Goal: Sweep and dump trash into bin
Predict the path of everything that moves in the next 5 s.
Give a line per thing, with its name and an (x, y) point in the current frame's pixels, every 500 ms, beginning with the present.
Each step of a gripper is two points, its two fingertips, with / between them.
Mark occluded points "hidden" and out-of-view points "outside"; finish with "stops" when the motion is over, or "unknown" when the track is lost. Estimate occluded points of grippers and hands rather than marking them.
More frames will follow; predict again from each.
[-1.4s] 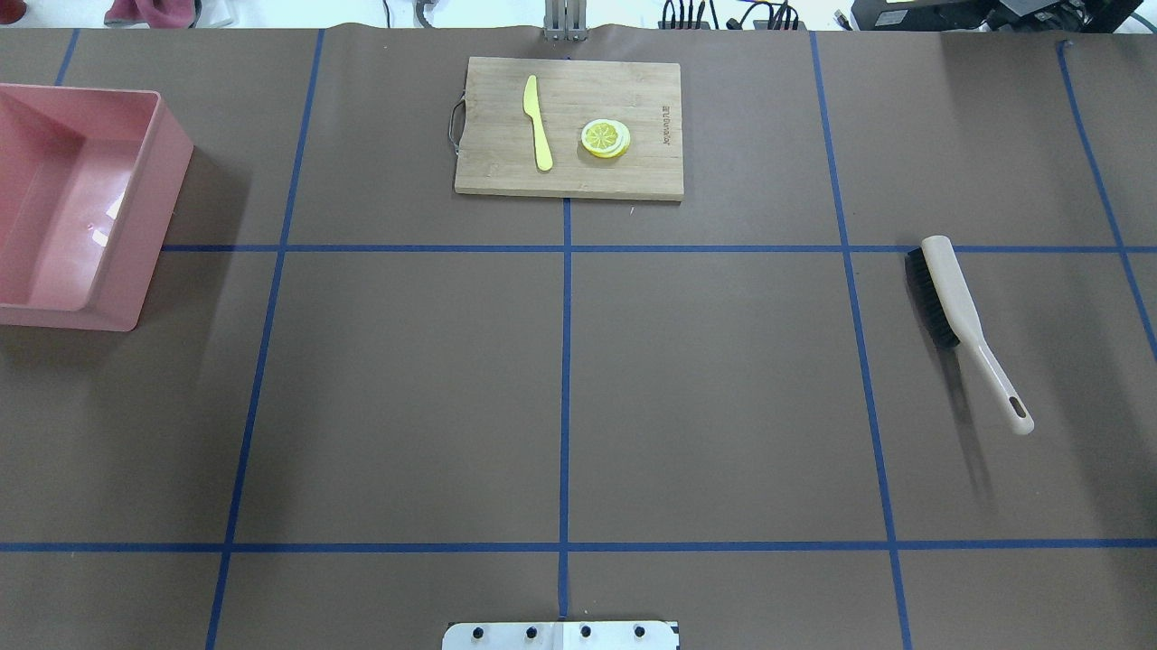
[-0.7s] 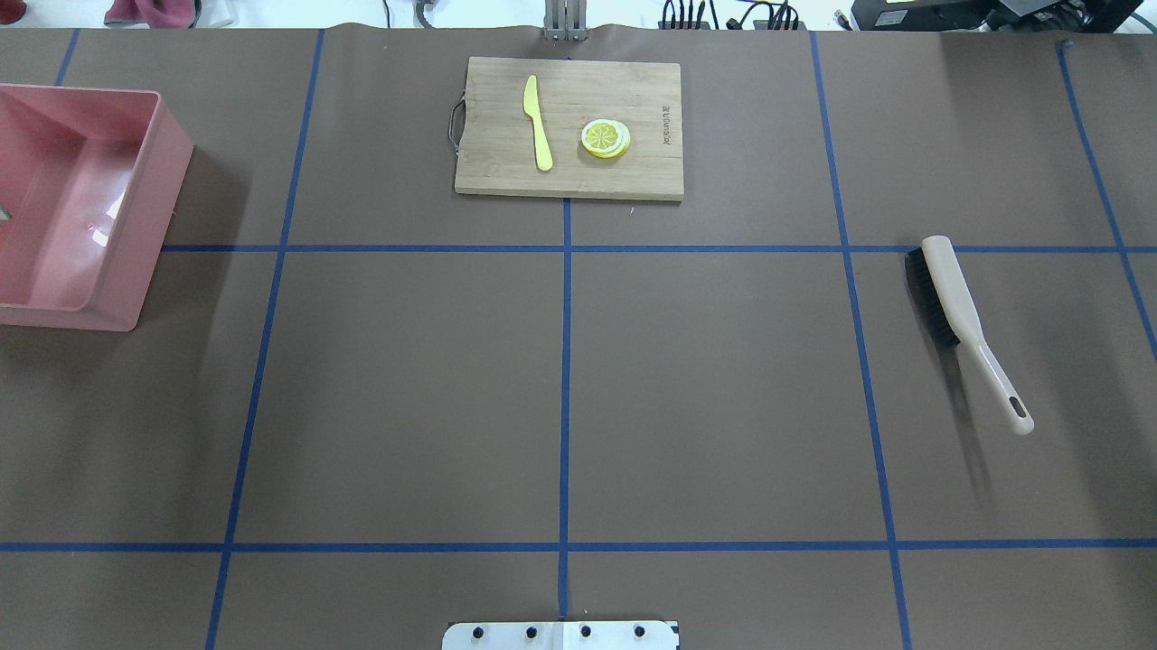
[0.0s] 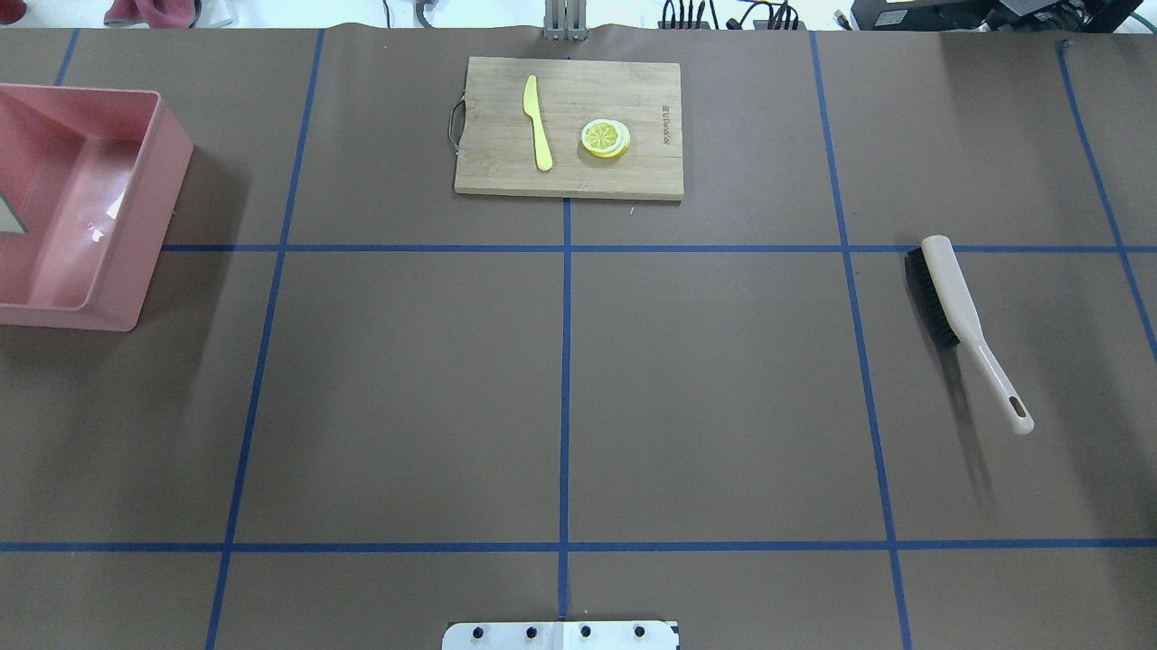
beige dustpan: (7, 217) hidden hidden hidden hidden (2, 61) (47, 45) (213, 147) (346, 251) (368, 307) (363, 318)
robot's left gripper: outside outside outside outside outside outside outside (63, 134)/(65, 161) (232, 240)/(227, 265) (261, 297)/(254, 320) (266, 300)/(260, 322)

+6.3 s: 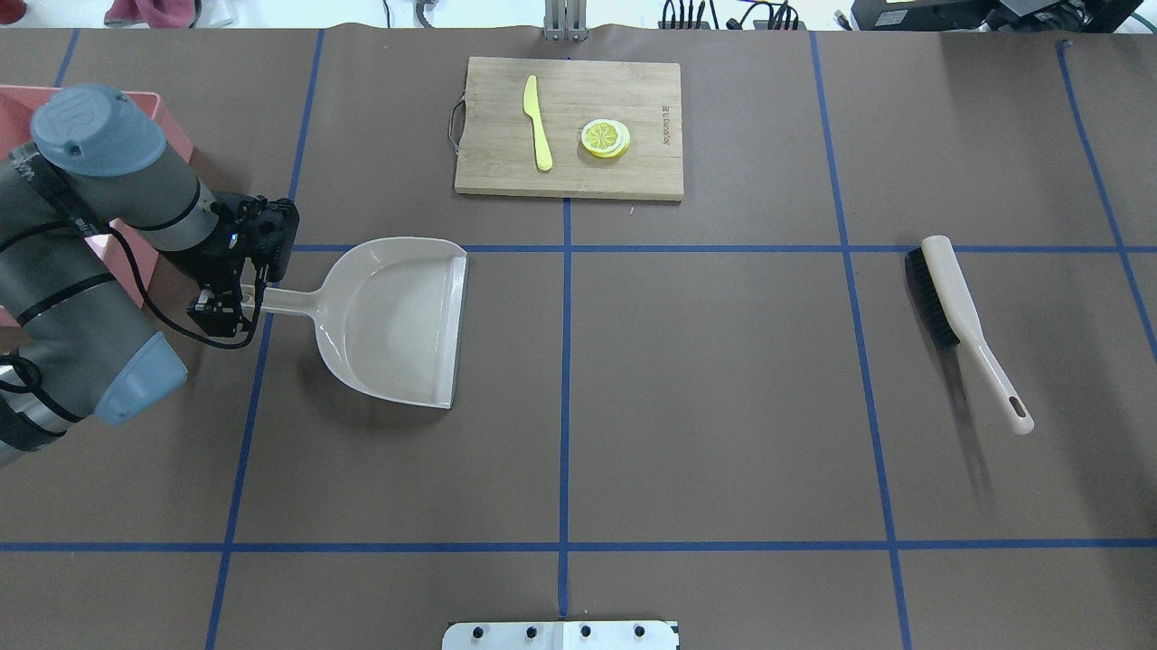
robot's left gripper: (268, 270)/(251, 329) (232, 234)/(231, 299) (152, 182)/(183, 243) (47, 155)/(109, 202) outside outside outside outside outside outside outside

